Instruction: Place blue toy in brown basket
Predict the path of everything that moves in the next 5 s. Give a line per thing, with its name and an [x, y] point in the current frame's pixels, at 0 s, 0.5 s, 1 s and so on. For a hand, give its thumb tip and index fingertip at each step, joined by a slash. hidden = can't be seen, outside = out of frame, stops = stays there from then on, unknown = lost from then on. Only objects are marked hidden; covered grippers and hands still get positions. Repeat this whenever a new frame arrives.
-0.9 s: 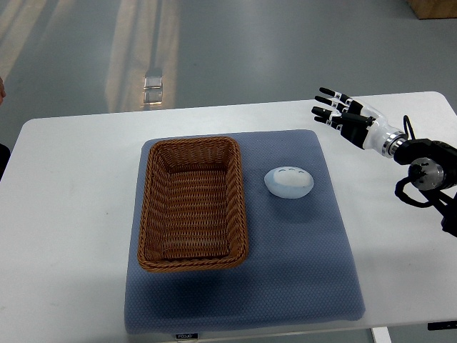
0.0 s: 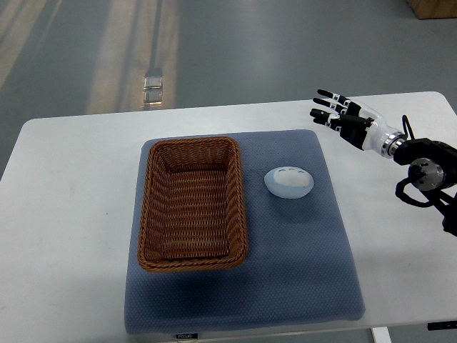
light blue plush toy: [288, 182] [288, 182] [288, 182] [288, 182] [288, 182] [288, 182] [288, 182] [288, 183] [290, 176] [289, 153] [209, 152]
five-fingered robot hand: [311, 112]/[318, 91] [308, 114]/[315, 91] [303, 116]/[306, 86] [288, 118]/[285, 79] [281, 121]/[262, 79] [288, 150]/[255, 113] [296, 175]/[259, 145] [296, 189]/[262, 164] [292, 187]/[267, 168] [280, 159]/[266, 143] [202, 159]/[185, 142]

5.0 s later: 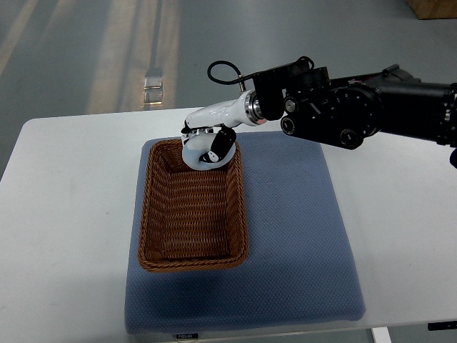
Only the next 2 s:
light blue plush toy: [208, 152] [194, 184] [192, 185] stops
five-fingered robot hand: [201, 159]/[184, 142] [200, 176]/[161, 144] [238, 146]/[218, 119] [277, 116]/[274, 95] [308, 92]/[320, 76]

